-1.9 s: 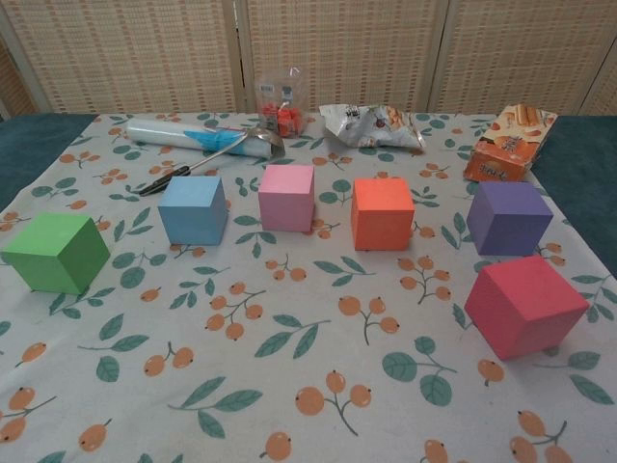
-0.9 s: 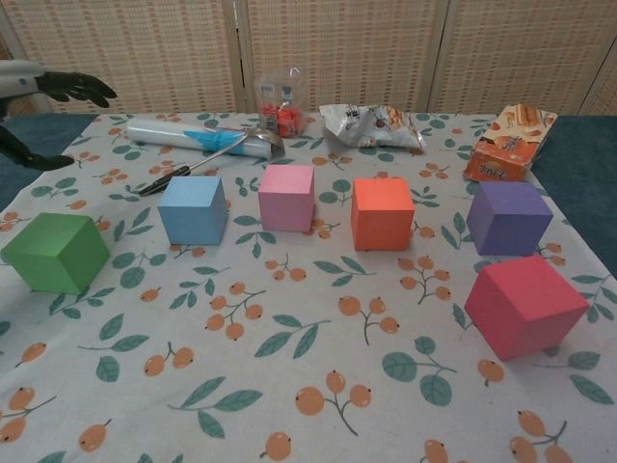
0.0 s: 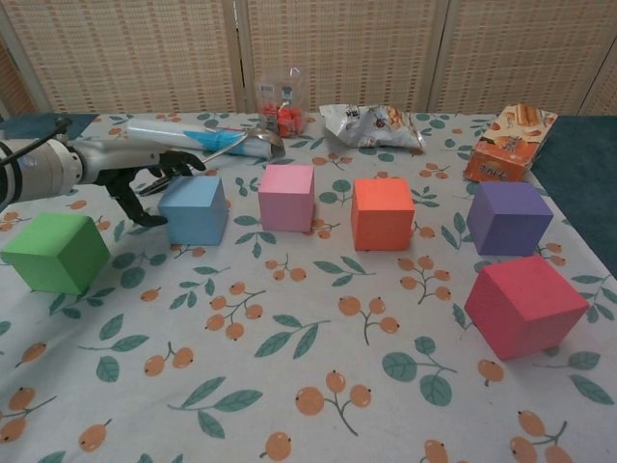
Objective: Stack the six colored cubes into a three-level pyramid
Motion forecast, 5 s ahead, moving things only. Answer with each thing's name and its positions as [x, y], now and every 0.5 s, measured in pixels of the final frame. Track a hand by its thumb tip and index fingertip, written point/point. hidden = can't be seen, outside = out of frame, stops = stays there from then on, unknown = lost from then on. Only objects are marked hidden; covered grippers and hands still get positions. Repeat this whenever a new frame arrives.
light blue cube: [194, 210] [207, 195] [236, 189] [241, 194] stops
orange cube: [382, 213] [382, 213] [382, 213] [382, 213] [382, 213] [382, 213] [382, 213] [382, 213] [382, 213] [382, 213] [369, 195]
left robot hand: [167, 221]/[205, 169] [187, 203]/[216, 161] [217, 196]/[245, 157] [223, 201]/[252, 162] [224, 202]/[252, 164] [225, 206]/[257, 161] [202, 176]/[236, 122] [126, 152]/[170, 78] [100, 149]/[149, 68] stops
right robot hand: outside outside outside outside outside outside outside [474, 214]/[417, 116] [418, 225]/[377, 149] [393, 233]/[367, 176] [373, 211]/[359, 160]

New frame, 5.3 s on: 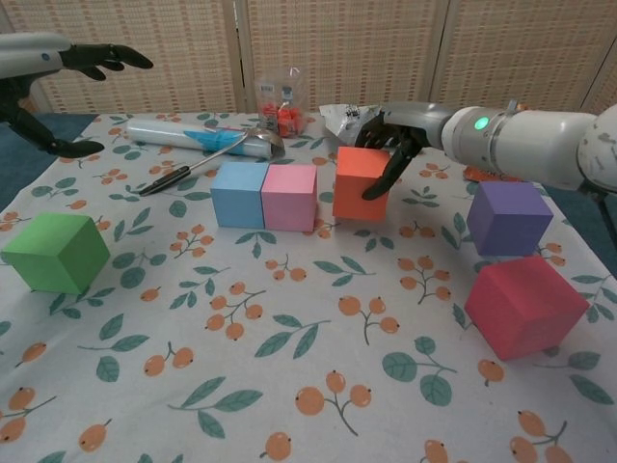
orange cube: [362, 183] [344, 191] [340, 194] [336, 197] stops
left robot hand: [104, 148]/[153, 66] [107, 150]/[156, 69] [108, 153]/[158, 74] [112, 156]/[162, 78] [114, 158]/[164, 81] [115, 160]/[165, 83] [116, 161]/[166, 84] [105, 162]/[156, 85] [43, 175]/[94, 104] [5, 226]/[60, 170] [28, 262]/[79, 201]
right robot hand: [362, 197]/[355, 149] [345, 204]/[339, 157] [341, 206]/[334, 160] [337, 210]/[330, 164] [335, 211]/[327, 165] [334, 214]/[325, 166] [335, 217]/[323, 162] [360, 200]/[343, 128] [485, 129]/[463, 43] [615, 106]/[598, 24] outside

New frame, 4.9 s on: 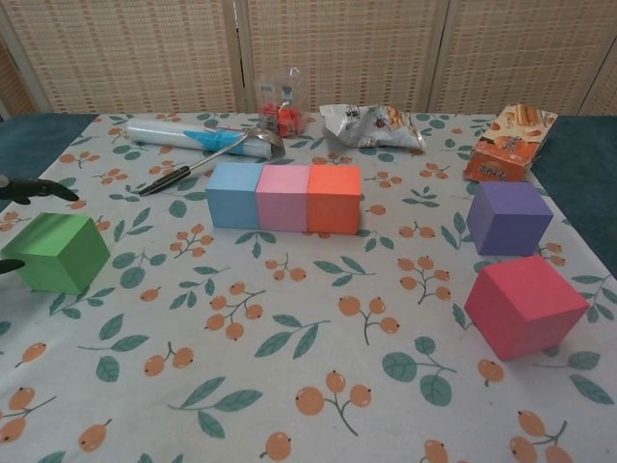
green cube: [58, 253] [66, 248] [135, 149] [203, 129] [241, 142] [251, 153] stops
left robot hand: [24, 263]/[78, 199] [44, 257]/[83, 211] [115, 153]/[146, 111] [188, 129]/[214, 92] [230, 142]/[253, 107] [242, 152]/[264, 119] [242, 156]/[263, 121] [243, 155]/[265, 121] [245, 152]/[266, 119] [245, 153]/[266, 119] [245, 157]/[269, 117]

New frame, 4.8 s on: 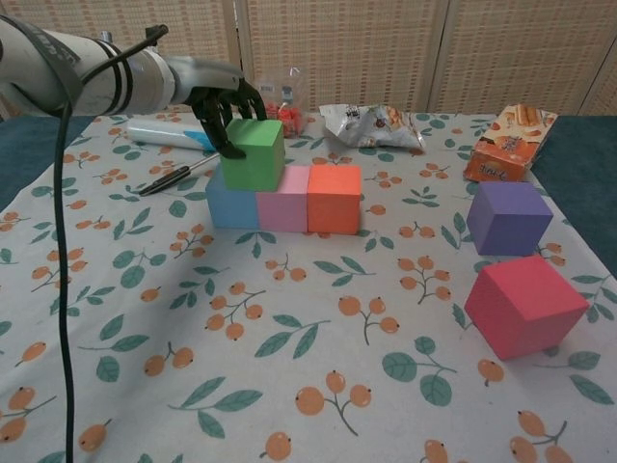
left robot hand: [246, 155]/[266, 122] [244, 160]/[274, 109] [242, 159]/[272, 107] [248, 155]/[271, 119] [253, 151]/[269, 115] [257, 153]/[271, 116] [257, 154]/[270, 118] [254, 156]/[266, 121] [254, 157]/[266, 122] [254, 160]/[267, 119] [250, 158]/[272, 103]

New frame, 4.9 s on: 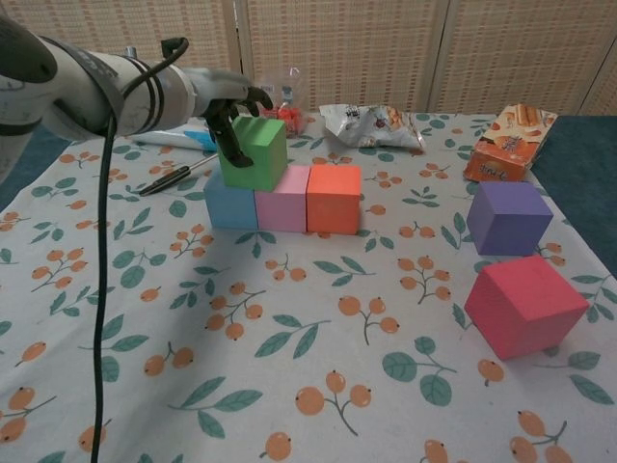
left robot hand: [253, 163]/[272, 108] [243, 146]/[273, 88] [233, 143]/[273, 88] [240, 152]/[281, 110] [257, 151]/[288, 118] [259, 151]/[286, 118] [258, 155]/[285, 121] [258, 158]/[285, 124] [258, 159]/[286, 125] [257, 163]/[294, 109] [233, 131]/[268, 71]

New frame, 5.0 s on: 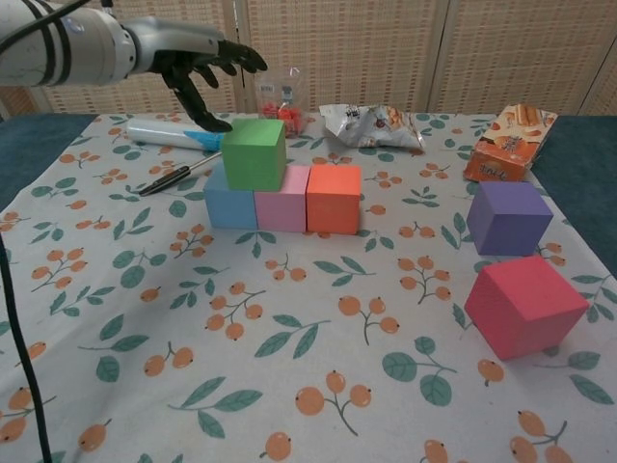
purple cube: [508, 218] [508, 218] [508, 218] [506, 214] [488, 179] [425, 134] [349, 139] [326, 148] [318, 149] [311, 151] [309, 154]
left robot hand: [231, 128]/[266, 68] [99, 122]/[134, 63] [22, 134]/[61, 75] [26, 138]/[66, 79] [30, 145]/[71, 85] [30, 154]/[73, 92] [24, 156]/[69, 92] [21, 161]/[67, 95] [21, 165]/[68, 98] [18, 169]/[67, 101] [15, 171]/[64, 103]
right robot hand: outside [578, 219]/[531, 128] [536, 230]/[496, 148] [525, 228]/[498, 165] [503, 193]/[482, 140] [440, 148]/[420, 94] [361, 151]/[345, 100] [333, 160]/[328, 111] [323, 160]/[321, 112] [316, 163]/[317, 115] [314, 165]/[313, 117]

